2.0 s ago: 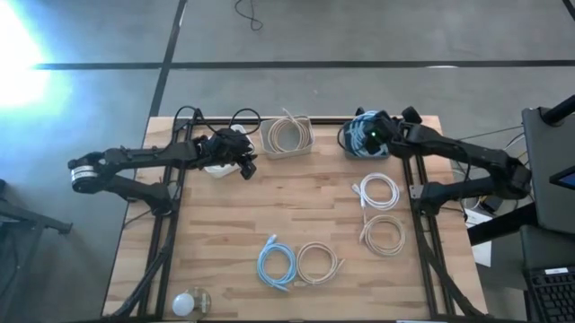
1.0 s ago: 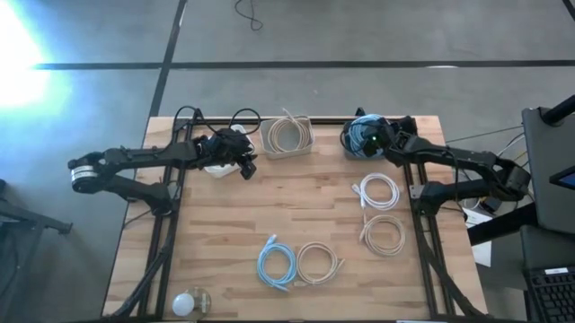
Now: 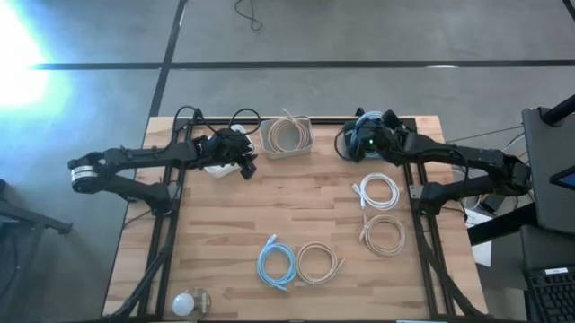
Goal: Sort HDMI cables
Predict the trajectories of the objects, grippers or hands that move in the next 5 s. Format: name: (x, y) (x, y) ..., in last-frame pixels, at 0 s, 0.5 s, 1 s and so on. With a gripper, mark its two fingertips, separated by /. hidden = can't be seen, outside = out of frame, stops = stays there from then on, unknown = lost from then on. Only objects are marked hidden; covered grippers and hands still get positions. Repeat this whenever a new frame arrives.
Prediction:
coiled white cable: (378, 192) (378, 192) (378, 192) (378, 192) (375, 189) (352, 187) (317, 196) (302, 208) (296, 214) (294, 211) (292, 210)
robot's left gripper: (252, 149)/(257, 154) (253, 150)/(257, 156) (253, 150)/(257, 156) (253, 150)/(257, 156) (253, 150)/(257, 156) (258, 155)/(261, 161) (276, 176)/(275, 185) (282, 182)/(280, 192) (283, 191)/(280, 201) (284, 194)/(281, 203) (289, 194)/(287, 203)
robot's right gripper: (358, 131)/(365, 124) (336, 167)/(341, 159) (354, 194)/(360, 189) (361, 202)/(368, 196) (362, 203)/(365, 199) (343, 204)/(344, 202) (318, 213)/(318, 211) (307, 226)/(306, 224) (306, 226)/(305, 224) (304, 223)/(303, 221) (301, 222)/(300, 220)

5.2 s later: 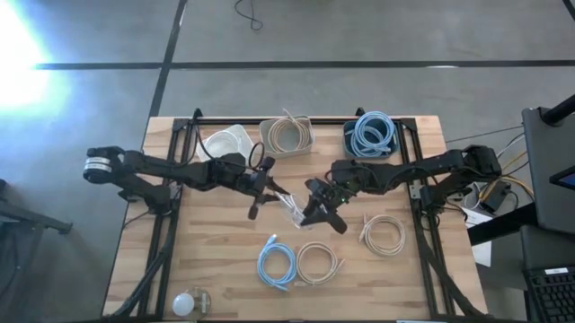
coiled white cable: (292, 210) (289, 206) (274, 180) (244, 153) (229, 146) (225, 146) stops
robot's left gripper: (289, 195)/(288, 199) (288, 189)/(288, 189) (273, 172)/(273, 172) (221, 140)/(221, 140) (212, 141)/(213, 141) (209, 138)/(214, 141) (207, 129)/(215, 135) (219, 137)/(226, 142) (226, 140)/(232, 146) (226, 140)/(232, 146) (246, 156)/(251, 162)
robot's right gripper: (301, 222)/(300, 220) (302, 223)/(300, 216) (309, 218)/(308, 209) (310, 218)/(309, 209) (310, 218)/(309, 209) (310, 218)/(309, 209) (310, 218)/(309, 209) (308, 222)/(307, 214) (317, 246)/(315, 239) stops

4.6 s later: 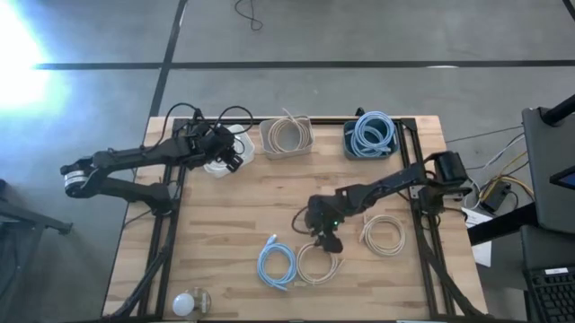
coiled beige cable: (317, 264) (317, 262) (307, 235) (291, 168) (289, 129) (289, 131) stops
coiled blue cable: (277, 265) (277, 265) (276, 263) (254, 238) stops
robot's left gripper: (226, 140)/(232, 146) (258, 165)/(260, 171) (266, 177)/(267, 183) (267, 169)/(268, 175) stops
robot's right gripper: (314, 246)/(312, 237) (314, 247)/(313, 238) (308, 230)/(308, 228) (303, 149)/(303, 148) (299, 115)/(300, 114) (295, 117)/(298, 113) (293, 126)/(299, 118) (316, 155)/(322, 147) (351, 205)/(358, 199) (373, 236)/(381, 233) (366, 251)/(372, 246)

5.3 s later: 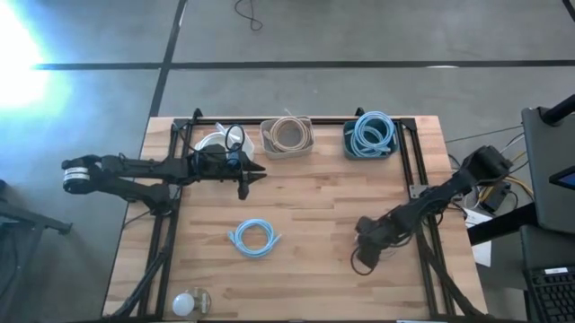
coiled beige cable: (376, 239) (349, 228) (302, 178) (290, 143) (288, 133) stops
coiled blue cable: (254, 238) (254, 238) (254, 238) (254, 238) (254, 238) (254, 238) (254, 238) (254, 238) (254, 239) (254, 236) (275, 206)
robot's left gripper: (265, 167)/(267, 173) (266, 166)/(267, 173) (266, 166)/(267, 172) (266, 166)/(267, 173) (265, 168)/(266, 174) (265, 168)/(266, 175) (262, 175)/(264, 181) (257, 210)/(257, 216) (257, 223)/(256, 229) (263, 224)/(262, 228) (276, 189)/(276, 189)
robot's right gripper: (366, 252)/(370, 246) (344, 247)/(344, 246) (299, 201)/(299, 200) (285, 153)/(285, 151) (278, 147)/(279, 146) (279, 149)/(281, 143) (289, 160)/(293, 152) (295, 183)/(297, 174) (308, 195)/(311, 186) (304, 203)/(306, 194) (292, 198)/(294, 189)

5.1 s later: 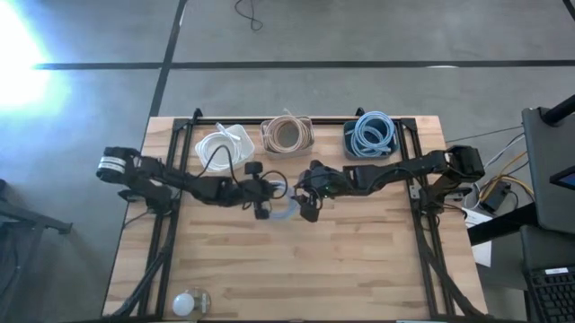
coiled blue cable: (278, 201) (284, 196) (284, 196) (286, 196) (288, 196) (294, 191) (317, 171) (341, 150) (355, 141) (363, 139) (364, 139)
robot's left gripper: (278, 187)/(278, 187) (286, 185)/(286, 186) (284, 184)/(284, 184) (288, 185)/(288, 185) (290, 189)/(290, 190) (291, 188)/(291, 189) (288, 180)/(289, 185) (282, 167)/(285, 172) stops
robot's right gripper: (292, 197)/(294, 188) (297, 192)/(299, 183) (296, 193)/(298, 184) (297, 193)/(299, 184) (297, 193)/(299, 185) (298, 189)/(298, 188) (305, 185)/(306, 184) (345, 154)/(346, 153) (376, 137)/(378, 136) (371, 137)/(373, 136) (367, 141)/(369, 139)

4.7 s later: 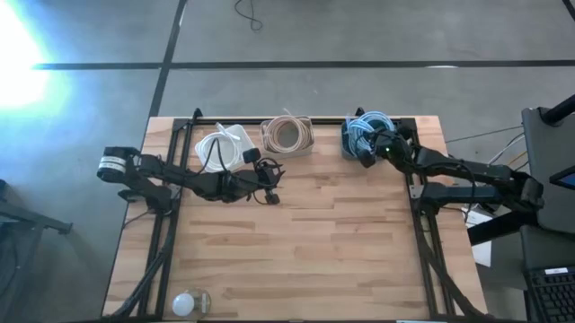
robot's left gripper: (282, 164)/(284, 169) (282, 165)/(284, 170) (282, 166)/(285, 171) (282, 164)/(285, 170) (259, 156)/(262, 161) (240, 162)/(242, 168) (227, 163)/(229, 168) (222, 166)/(224, 171) (222, 167)/(224, 173) (220, 163)/(223, 168) (219, 160)/(222, 165)
robot's right gripper: (372, 136)/(374, 135) (370, 140)/(374, 137) (377, 130)/(385, 126) (344, 145)/(348, 140) (339, 173)/(339, 168) (348, 187)/(348, 183) (366, 196)/(365, 193) (371, 199)/(370, 195) (368, 201)/(367, 197) stops

